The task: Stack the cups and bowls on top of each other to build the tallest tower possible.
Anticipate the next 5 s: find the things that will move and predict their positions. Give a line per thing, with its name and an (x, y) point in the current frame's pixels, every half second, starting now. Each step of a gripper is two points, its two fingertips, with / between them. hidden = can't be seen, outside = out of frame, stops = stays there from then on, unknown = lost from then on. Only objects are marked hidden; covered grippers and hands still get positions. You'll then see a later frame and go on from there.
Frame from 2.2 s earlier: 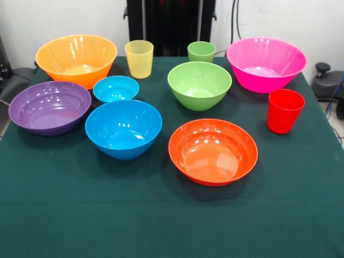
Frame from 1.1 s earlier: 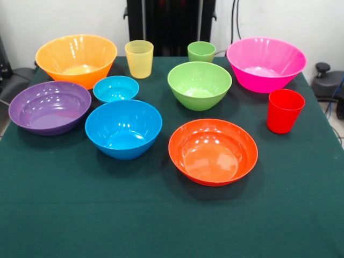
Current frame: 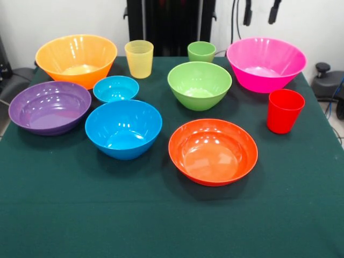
gripper: (272, 23)/(253, 25) (247, 26)/(228, 27) (236, 28)/(218, 29) (236, 40)/(219, 41) (237, 47)/(220, 49) (238, 48)/(221, 49) (238, 48)/(221, 49) (238, 47)/(221, 49) (239, 48)/(222, 49) (243, 51)/(225, 52) (247, 48)/(228, 50)

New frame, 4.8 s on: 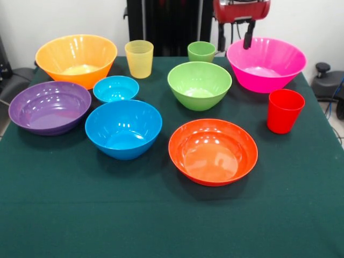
gripper: (247, 49)/(228, 51) (248, 47)/(229, 49) (249, 44)/(229, 46) (241, 30)/(220, 34) (245, 24)/(225, 28) (258, 17)/(239, 22) outside/(249, 4) outside/(253, 0) (306, 36)/(284, 42) (325, 76)/(303, 80) (308, 86)/(284, 88)

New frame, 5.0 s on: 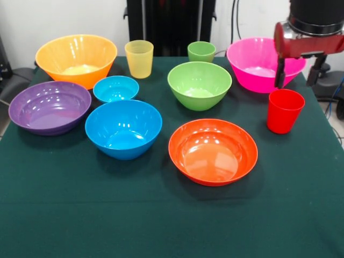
gripper: (310, 86)/(287, 88) (297, 90)/(272, 92) (281, 94)/(255, 95) (255, 96)/(229, 97) (241, 109)/(213, 109) (248, 118)/(220, 118) (253, 117)/(226, 118) (254, 117)/(228, 118) (252, 122)/(227, 123) (250, 122)/(228, 124) (248, 119)/(228, 121)

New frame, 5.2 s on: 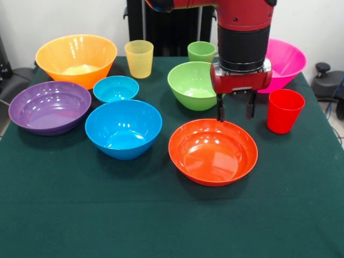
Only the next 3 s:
gripper: (249, 119)/(228, 121) (250, 129)/(230, 132) (249, 131)/(229, 134) (251, 129)/(232, 132) (247, 129)/(228, 132) (238, 129)/(219, 132) (235, 129)/(216, 131)

